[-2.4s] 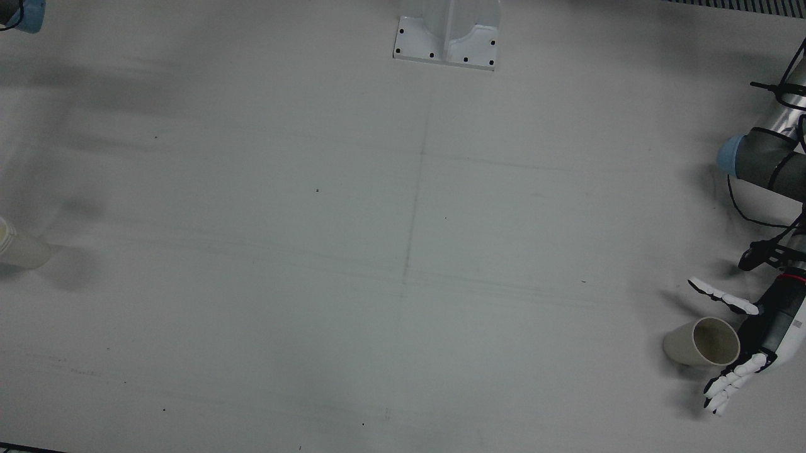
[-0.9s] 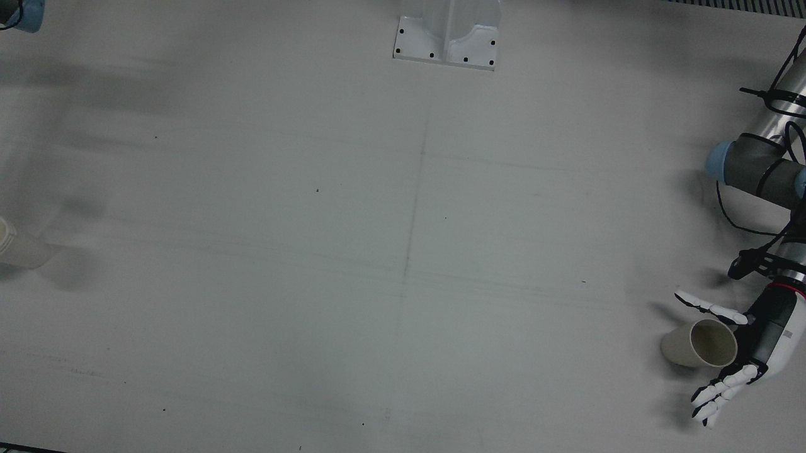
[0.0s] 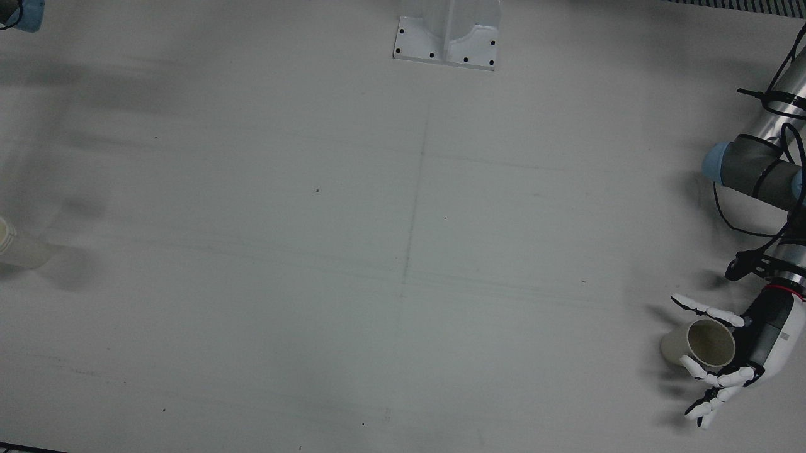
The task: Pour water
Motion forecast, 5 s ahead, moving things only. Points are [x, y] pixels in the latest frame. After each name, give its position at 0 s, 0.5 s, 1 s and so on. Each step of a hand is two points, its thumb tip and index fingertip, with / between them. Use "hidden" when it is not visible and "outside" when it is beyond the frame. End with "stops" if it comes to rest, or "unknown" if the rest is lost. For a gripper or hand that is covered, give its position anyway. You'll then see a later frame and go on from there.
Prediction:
beige cup: [698, 344] [697, 346] [700, 342] [709, 328] [719, 314] [724, 301] [727, 294] [727, 293] [734, 294] stops
left robot hand: outside outside outside outside outside outside outside outside [16, 208]/[0, 268] [23, 211]/[1, 270] [33, 217]/[2, 273]
right robot hand: [673, 296]/[683, 359] [670, 303]/[686, 359] [672, 304]/[693, 355] [680, 296]/[705, 343] [689, 288]/[716, 330] [693, 276]/[722, 318] [695, 268]/[724, 310] [694, 267]/[723, 310] [699, 269]/[732, 311] stops

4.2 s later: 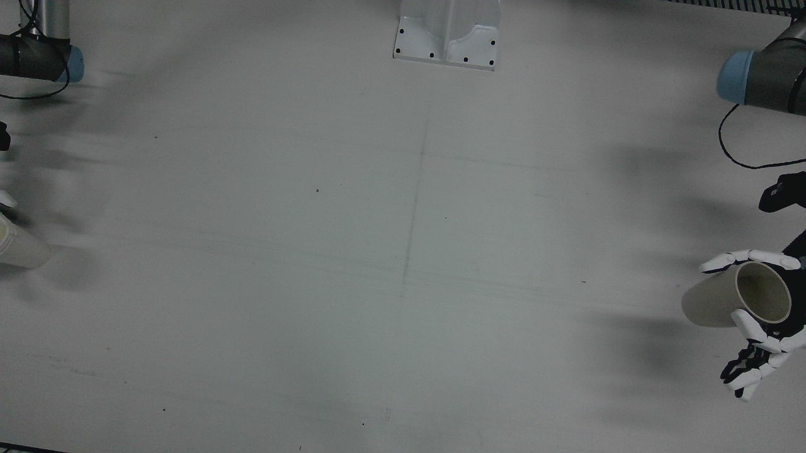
beige cup: [737, 294] [737, 294] [738, 294] [738, 294] [740, 294] [739, 291] [737, 288] [689, 280] [626, 270] [576, 263] [534, 257]
left robot hand: [16, 208]/[0, 268] [26, 213]/[1, 271] [36, 219]/[3, 273] [46, 224]/[8, 275] [55, 228]/[26, 274] [47, 231]/[22, 260] [40, 234]/[19, 247] [33, 238]/[12, 247] [27, 243]/[5, 252] [20, 241]/[2, 247] [11, 236]/[1, 239]
right robot hand: [701, 269]/[735, 312] [702, 269]/[736, 312] [702, 268]/[737, 311] [703, 268]/[738, 311] [705, 269]/[740, 312] [704, 266]/[738, 309] [702, 263]/[736, 305] [656, 253]/[683, 296] [596, 242]/[614, 285] [549, 234]/[560, 277] [508, 229]/[514, 270]

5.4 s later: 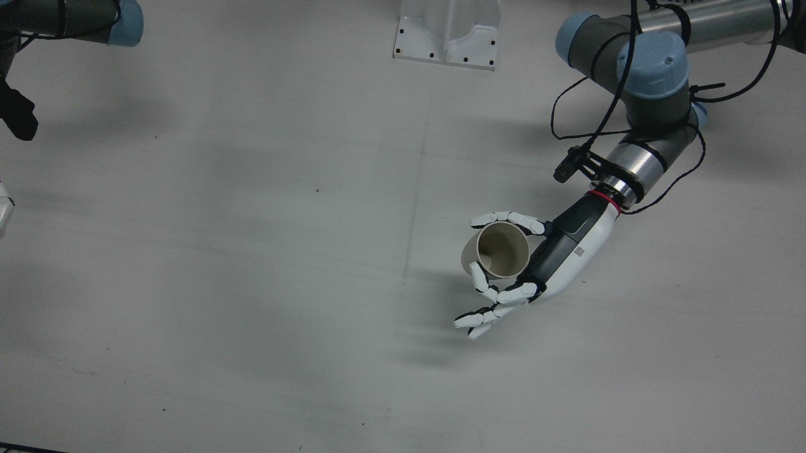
beige cup: [496, 252] [471, 246] [405, 227] [342, 202] [292, 174] [248, 151] [239, 155] [234, 156] [233, 156] [234, 157] [239, 139]
translucent white plastic cup: hidden hidden hidden hidden hidden [11, 46] [80, 61] [147, 97] [160, 106] [162, 109] hidden
left robot hand: [4, 232]/[0, 232] [1, 196]/[0, 205] [1, 176]/[0, 182] [6, 153]/[3, 160] [16, 124]/[11, 140] [37, 99]/[33, 122] [113, 104]/[135, 130] [166, 130]/[200, 162] [175, 138]/[211, 175] [175, 142]/[210, 185] [122, 135]/[143, 171]
right robot hand: [472, 224]/[474, 264] [449, 221]/[447, 259] [387, 202]/[378, 237] [332, 177]/[312, 210] [294, 147]/[259, 180] [260, 122]/[211, 154] [249, 125]/[201, 160] [244, 127]/[195, 163] [244, 127]/[193, 164] [246, 127]/[193, 166] [250, 109]/[197, 145]

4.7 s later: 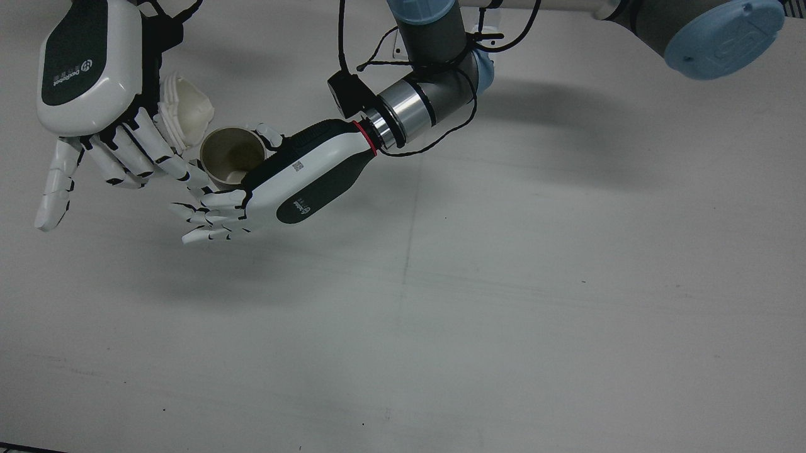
beige cup: [234, 157] [244, 122] [270, 100] [320, 101] [410, 146] [536, 229] [599, 269] [653, 304] [668, 317] [683, 329] [694, 338]
left robot hand: [175, 143]/[209, 190] [70, 126]/[80, 153] [5, 116]/[0, 130] outside outside outside outside outside outside outside outside
right robot hand: [247, 127]/[193, 166] [254, 91]/[201, 125] [278, 67]/[224, 100] [329, 63]/[270, 102] [406, 105]/[366, 149] [506, 190]/[506, 235] [569, 236]/[576, 277] [625, 276]/[637, 314] [641, 290]/[653, 327] [656, 303]/[669, 340] [671, 309]/[680, 355]

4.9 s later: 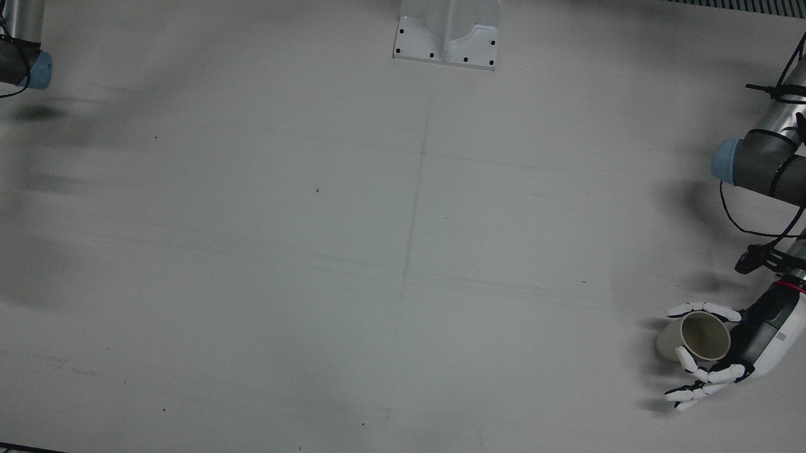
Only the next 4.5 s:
right robot hand: [667, 313]/[680, 350] [680, 298]/[681, 370] [692, 283]/[681, 390] [699, 274]/[681, 401] outside outside outside outside outside outside

